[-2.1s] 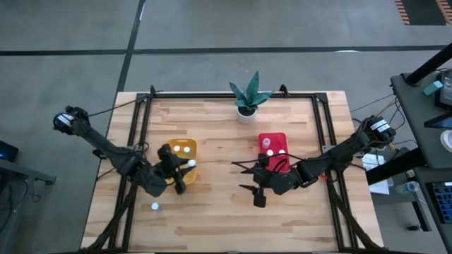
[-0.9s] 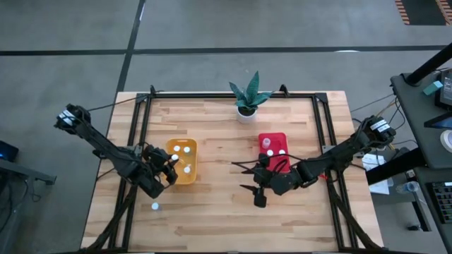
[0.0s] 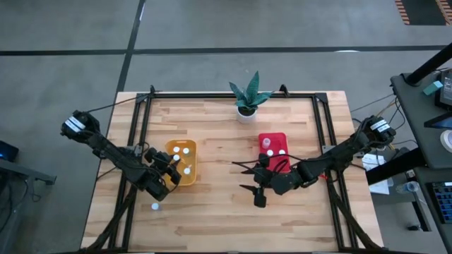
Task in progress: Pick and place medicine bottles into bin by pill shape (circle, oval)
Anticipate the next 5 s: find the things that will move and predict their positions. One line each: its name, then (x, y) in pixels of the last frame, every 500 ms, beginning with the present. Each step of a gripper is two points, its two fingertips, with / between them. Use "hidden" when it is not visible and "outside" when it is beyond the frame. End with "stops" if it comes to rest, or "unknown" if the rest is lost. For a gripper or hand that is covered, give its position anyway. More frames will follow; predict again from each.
robot's left gripper: (176, 157)/(180, 160) (177, 157)/(180, 160) (177, 157)/(180, 160) (176, 158)/(180, 161) (176, 157)/(180, 161) (174, 155)/(182, 163) (182, 157)/(188, 167) (192, 168)/(196, 181) (182, 193)/(186, 204) (155, 206)/(164, 214) (148, 204)/(157, 212)
robot's right gripper: (240, 185)/(241, 173) (240, 185)/(241, 173) (240, 185)/(241, 173) (240, 185)/(241, 173) (240, 185)/(241, 174) (240, 185)/(241, 174) (240, 185)/(242, 174) (245, 184)/(247, 173) (250, 179)/(251, 167) (255, 177)/(256, 164) (255, 176)/(255, 164)

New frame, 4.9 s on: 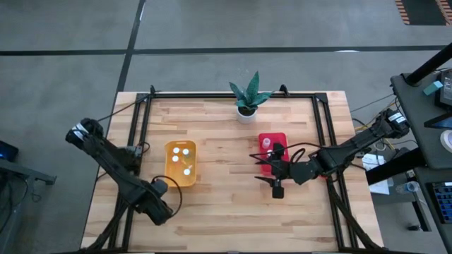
small white-capped medicine bottle: hidden hidden hidden hidden hidden hidden hidden hidden (207, 206) (216, 193) (230, 184)
robot's left gripper: (148, 204)/(157, 212) (149, 204)/(158, 212) (152, 203)/(161, 211) (152, 203)/(161, 211) (152, 205)/(158, 211) (154, 206)/(157, 210) (154, 207)/(157, 210) (161, 215)/(164, 218) (189, 211)/(191, 214) (214, 190)/(216, 194) (227, 180)/(227, 185)
robot's right gripper: (255, 177)/(255, 165) (255, 176)/(255, 164) (255, 176)/(255, 164) (255, 176)/(255, 164) (255, 176)/(256, 164) (255, 176)/(256, 164) (255, 176)/(256, 164) (255, 176)/(256, 164) (255, 176)/(256, 164) (253, 181)/(253, 169) (245, 188)/(244, 175)

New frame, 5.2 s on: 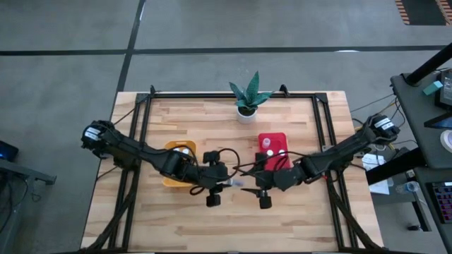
small white-capped medicine bottle: (235, 183) (237, 181) (237, 182) (237, 182) (238, 182) (244, 177) (250, 168) (253, 164) (259, 163) stops
robot's left gripper: (231, 179)/(231, 184) (232, 178)/(232, 183) (233, 179)/(233, 184) (233, 179)/(233, 184) (233, 179)/(234, 185) (235, 174)/(234, 186) (241, 175)/(240, 187) (242, 165)/(242, 178) (241, 161)/(242, 173) (252, 159)/(253, 172) (256, 157)/(257, 170)
robot's right gripper: (241, 189)/(241, 176) (238, 189)/(238, 177) (239, 188)/(238, 178) (239, 185)/(238, 181) (239, 185)/(238, 181) (246, 175)/(246, 170) (250, 173)/(250, 168) (251, 169)/(252, 164) (257, 167)/(258, 161) stops

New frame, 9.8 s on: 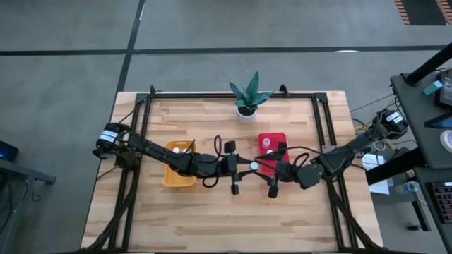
small white-capped medicine bottle: (253, 167) (254, 167) (254, 166) (254, 165) (254, 165) (256, 165) (262, 162) (270, 158) (274, 157) (273, 159) (273, 161)
robot's left gripper: (256, 163)/(257, 168) (257, 162)/(258, 168) (257, 162)/(258, 168) (257, 162)/(258, 168) (256, 160)/(258, 171) (253, 160)/(254, 173) (242, 158)/(243, 171) (229, 154)/(230, 167) (225, 151)/(226, 164) stops
robot's right gripper: (252, 170)/(255, 158) (252, 171)/(255, 158) (253, 167)/(254, 161) (252, 167)/(254, 161) (252, 168)/(254, 162) (253, 167)/(255, 161) (259, 161)/(261, 156) (269, 158)/(272, 154) (271, 158)/(274, 154) (271, 161)/(273, 156) (270, 162)/(273, 157)

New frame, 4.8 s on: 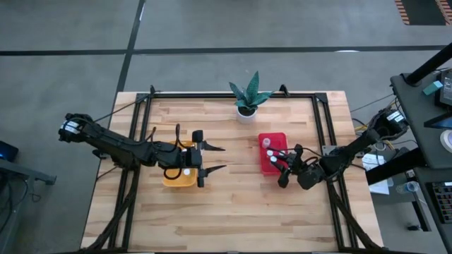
robot's left gripper: (225, 150)/(226, 164) (225, 150)/(226, 164) (223, 160)/(222, 174) (200, 146)/(202, 159) (182, 134)/(185, 146) (174, 133)/(177, 143) (175, 134)/(178, 145) stops
robot's right gripper: (271, 162)/(273, 158) (270, 163)/(274, 157) (265, 167)/(268, 160) (254, 165)/(255, 159) (254, 145)/(254, 140) (267, 142)/(268, 138) (282, 131)/(283, 128) (289, 137)/(289, 133) (283, 147)/(283, 145) stops

